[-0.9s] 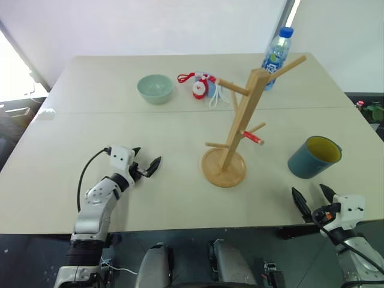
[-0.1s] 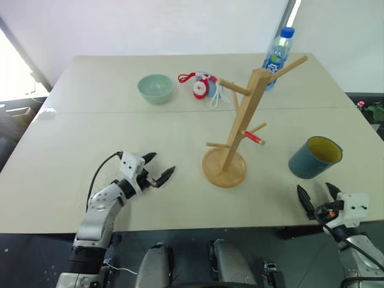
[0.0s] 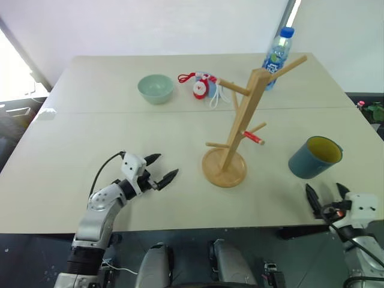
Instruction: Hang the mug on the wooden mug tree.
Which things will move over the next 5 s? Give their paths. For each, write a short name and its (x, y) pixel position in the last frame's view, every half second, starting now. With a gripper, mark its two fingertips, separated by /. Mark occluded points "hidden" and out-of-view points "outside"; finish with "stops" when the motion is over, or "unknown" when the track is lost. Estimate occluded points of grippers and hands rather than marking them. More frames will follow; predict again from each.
blue mug with yellow interior: (314, 157) (314, 157) (310, 155) (304, 155) (302, 155) (302, 154) (289, 168) (268, 183) (257, 176) (246, 167) (240, 161)
left gripper: (161, 154)/(179, 169) (181, 169)/(194, 190) (179, 172)/(192, 194) (178, 173)/(191, 194) (182, 171)/(194, 193) (183, 172)/(195, 196) (183, 173)/(194, 197) (184, 168)/(194, 193) (190, 158)/(196, 186) (195, 148)/(201, 180) (198, 142)/(204, 176)
right gripper: (306, 183)/(336, 182) (337, 168)/(370, 169) (321, 160)/(350, 154) (313, 161)/(339, 155) (312, 158)/(336, 151) (314, 156)/(326, 150) (302, 160)/(306, 156) (280, 161)/(282, 157) (268, 145)/(270, 141) (257, 137)/(260, 133) (252, 137)/(255, 129)

